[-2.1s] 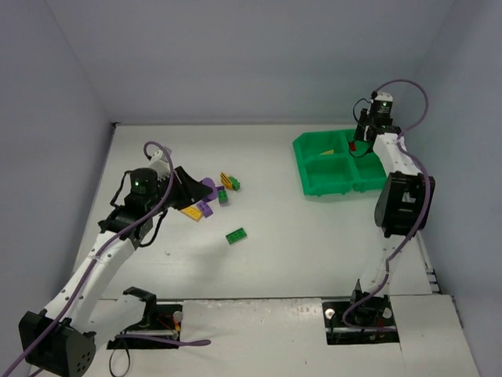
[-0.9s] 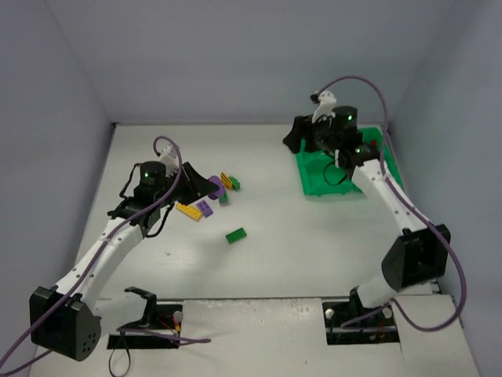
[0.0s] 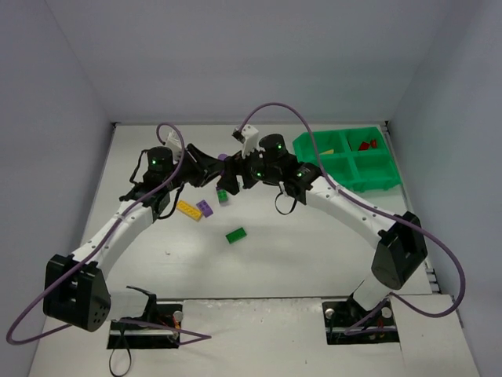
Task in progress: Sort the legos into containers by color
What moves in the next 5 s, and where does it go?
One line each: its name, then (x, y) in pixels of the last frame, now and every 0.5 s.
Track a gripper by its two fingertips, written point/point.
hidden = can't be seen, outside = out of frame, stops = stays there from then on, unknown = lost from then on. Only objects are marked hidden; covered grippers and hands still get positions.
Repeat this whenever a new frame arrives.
robot's left gripper: (223, 169)/(226, 166) (224, 167)/(226, 164) (223, 166)/(225, 163) (224, 167)/(226, 163) (224, 168)/(227, 165) (224, 170)/(227, 164) (218, 181)/(229, 168) (191, 189)/(207, 180) (181, 194)/(200, 187) (179, 197)/(198, 189) (175, 202)/(195, 193)
robot's right gripper: (220, 184)/(234, 174) (222, 176)/(231, 170) (224, 173)/(230, 169) (222, 174)/(232, 167) (222, 172)/(234, 166) (223, 172)/(232, 167) (236, 175)/(244, 170) (335, 158)/(345, 159) (367, 161)/(376, 164) (360, 161)/(377, 168) (305, 143)/(311, 143)

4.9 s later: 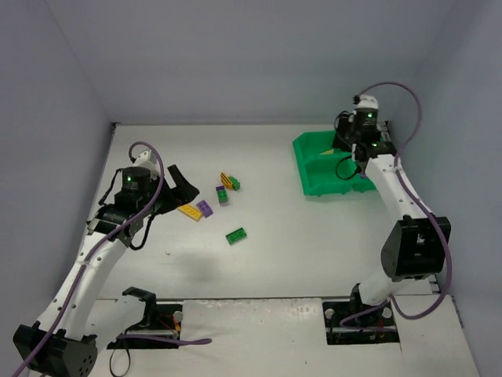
long yellow brick: (189, 210) (189, 210) (189, 210) (189, 210) (188, 211) (224, 149) (304, 138) (322, 146) (315, 149) hidden (310, 152)
robot's left gripper: (176, 200)/(196, 192) (169, 209)/(189, 199) (145, 218)/(166, 206) (134, 231)/(156, 219) (133, 233)/(155, 221) (142, 225)/(163, 213) (156, 212)/(177, 201) (159, 209)/(180, 198) (159, 209)/(180, 198) (161, 209)/(182, 198) (158, 215)/(178, 204)
robot's right gripper: (336, 141)/(345, 143) (235, 168)/(243, 163) (187, 212)/(196, 198) (184, 215)/(193, 201) (185, 214)/(188, 209) (207, 164)/(211, 160) (306, 124)/(312, 124) (317, 140)/(323, 140) (312, 143)/(325, 142) (264, 137)/(270, 134) (219, 171)/(227, 163)

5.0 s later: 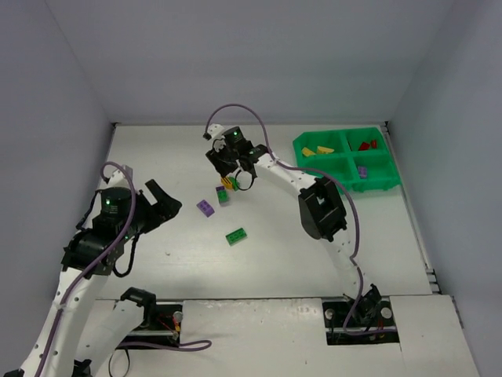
small purple brick: (205, 208) (205, 208) (205, 208) (205, 208) (206, 209) (209, 210) hidden hidden (375, 160) (370, 166) hidden
robot's right gripper: (219, 169)/(227, 162) (222, 177)/(225, 174) (219, 180)/(228, 171) (189, 205)/(199, 192) (199, 214)/(207, 203) (205, 213)/(209, 208) (221, 156)/(227, 152) (328, 135)/(335, 135) (373, 150)/(380, 152) (364, 161)/(375, 165) (339, 135)/(352, 137)

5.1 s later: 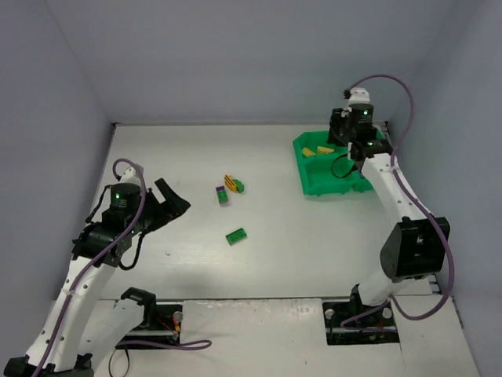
flat green brick: (236, 236) (236, 236) (236, 236) (236, 236) (236, 236) hidden (314, 169) (316, 175) hidden hidden hidden
robot's left gripper: (168, 215)/(187, 204) (167, 219)/(186, 208) (165, 224)/(184, 213) (165, 226)/(184, 215) (163, 230)/(182, 219) (163, 230)/(182, 219) (162, 229)/(182, 218) (163, 227)/(183, 216) (163, 226)/(183, 215) (162, 229)/(181, 218) (161, 231)/(181, 220)
robot's right gripper: (330, 134)/(339, 134) (245, 186)/(255, 180) (230, 230)/(249, 214) (225, 244)/(244, 228) (228, 239)/(241, 230) (278, 175)/(293, 171) (312, 161)/(328, 161) (310, 161)/(321, 160) (253, 167)/(262, 162) (237, 184)/(246, 177) (236, 192)/(245, 185)

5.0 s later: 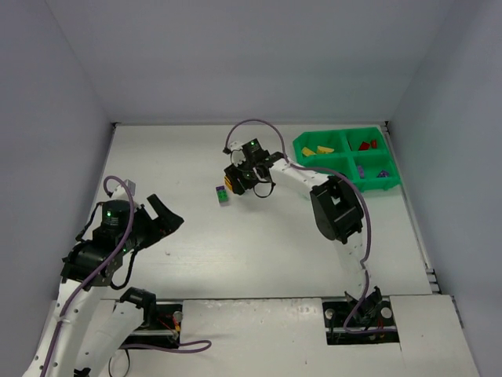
yellow black-striped brick: (231, 183) (231, 183) (233, 183) (227, 168) (225, 166) (223, 167) (222, 166) (223, 167) (223, 173) (218, 183) (214, 190)
small green brick: (238, 186) (238, 186) (241, 186) (236, 169) (233, 167) (232, 168) (231, 168) (233, 167) (238, 166) hidden hidden
robot's left gripper: (161, 231)/(181, 220) (160, 232)/(180, 221) (164, 228)/(183, 216) (193, 196)/(207, 183) (210, 172)/(221, 162) (214, 171)/(224, 162) (219, 168)/(223, 164) (220, 168)/(223, 165) (222, 174)/(225, 172) (217, 185)/(221, 183) (210, 192)/(214, 190)
robot's right gripper: (236, 192)/(245, 185) (239, 190)/(244, 185) (242, 190)/(244, 188) (240, 173)/(243, 171) (235, 179)/(238, 176) (232, 178)/(235, 176) (230, 178)/(233, 176) (231, 179)/(234, 177) (253, 167)/(256, 165) (285, 160)/(290, 159) (312, 168)/(316, 168)

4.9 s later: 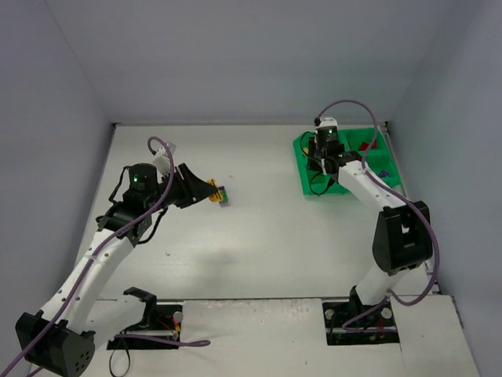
yellow black-striped brick: (214, 190) (215, 190) (218, 188) (227, 174) (229, 167) (230, 164) (232, 165) (245, 163) hidden hidden hidden
robot's left gripper: (210, 191)/(214, 189) (209, 192)/(213, 190) (213, 188)/(217, 186) (225, 175)/(228, 171) (228, 166)/(231, 162) (230, 167)/(232, 163) (232, 171)/(234, 168) (225, 179)/(234, 167) (193, 191)/(206, 182) (173, 204)/(191, 195) (173, 210)/(195, 198)
robot's right gripper: (312, 164)/(316, 164) (309, 172)/(322, 173) (291, 158)/(310, 155) (238, 186)/(252, 176) (227, 184)/(239, 175) (227, 181)/(238, 173) (231, 176)/(234, 173) (245, 174)/(249, 172) (302, 149)/(306, 149) (309, 147)/(313, 148) (309, 149)/(313, 150)

